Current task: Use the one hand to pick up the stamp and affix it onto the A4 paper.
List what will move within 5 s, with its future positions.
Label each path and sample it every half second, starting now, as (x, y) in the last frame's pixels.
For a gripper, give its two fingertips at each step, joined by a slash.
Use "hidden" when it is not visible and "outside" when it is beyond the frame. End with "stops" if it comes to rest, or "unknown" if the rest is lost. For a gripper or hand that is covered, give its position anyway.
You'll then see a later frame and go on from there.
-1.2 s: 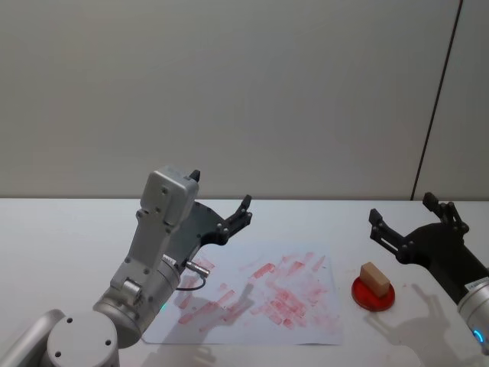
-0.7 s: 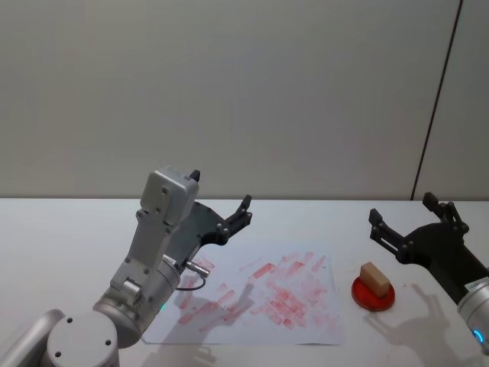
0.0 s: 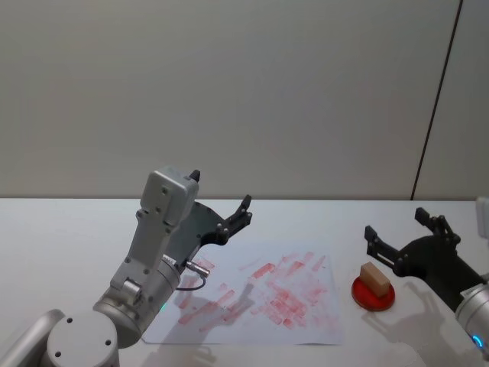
wooden block stamp: (374, 279) (374, 279) (374, 279) (374, 279) (374, 279) (357, 274) (335, 268) (320, 273) (318, 297) (319, 314) (320, 319)
robot's right gripper: (370, 232)/(417, 214) (367, 256)/(410, 237) (361, 276)/(402, 256) (359, 284)/(391, 267) (368, 280)/(381, 273) (366, 268)/(375, 263) (333, 257)/(342, 252) (315, 276)/(323, 270) (315, 302)/(323, 295) (316, 321)/(323, 313) (317, 326)/(324, 318)

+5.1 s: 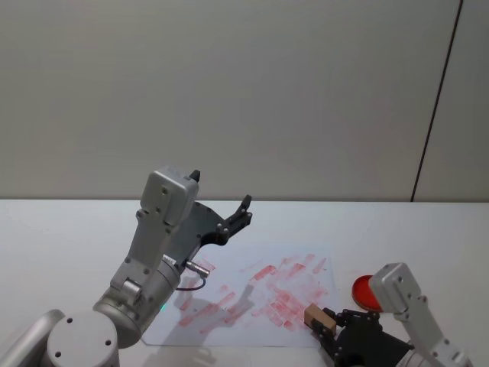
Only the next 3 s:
wooden block stamp: (320, 320) (336, 301) (351, 282) (367, 263) (372, 272) (375, 277) (374, 278)
robot's right gripper: (317, 325)/(325, 318) (326, 284)/(335, 278) (350, 259)/(359, 254) (363, 265)/(372, 259) (368, 272)/(377, 267) (368, 281)/(384, 270) (358, 268)/(393, 248)

